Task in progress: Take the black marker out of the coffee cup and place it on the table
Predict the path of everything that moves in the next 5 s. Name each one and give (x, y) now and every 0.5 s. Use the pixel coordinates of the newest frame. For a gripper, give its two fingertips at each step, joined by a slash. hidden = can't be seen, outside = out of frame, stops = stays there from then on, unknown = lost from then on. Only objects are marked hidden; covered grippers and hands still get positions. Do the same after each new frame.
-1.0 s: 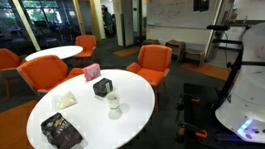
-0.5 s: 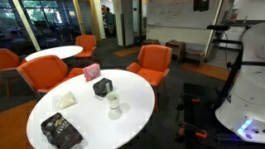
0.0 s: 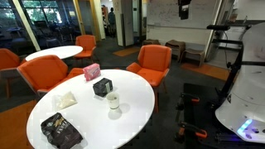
gripper: (181, 16)/(184, 19) (157, 26)/(156, 32) (138, 39)/(133, 44) (132, 57)/(123, 62) (132, 69)/(122, 74) (132, 70)/(122, 75) (129, 79)/(120, 85) (120, 88)/(113, 92) (116, 92)/(109, 96) (115, 96)/(109, 99) (117, 98)/(112, 101)

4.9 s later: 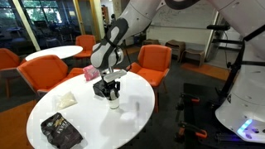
black and white marker: (113, 101) (113, 101) (112, 98) (111, 88) (122, 79) (128, 79) (131, 84) hidden hidden (134, 98) (134, 98)
gripper: (117, 97)/(111, 101) (116, 99)/(113, 101) (113, 97)/(111, 98) (112, 86)/(109, 87) (124, 76)/(122, 77) (131, 78)/(129, 80) (133, 85)/(131, 87) (135, 92)/(133, 94) (135, 95)/(133, 96) (136, 98)/(134, 99) (136, 94)/(129, 100)

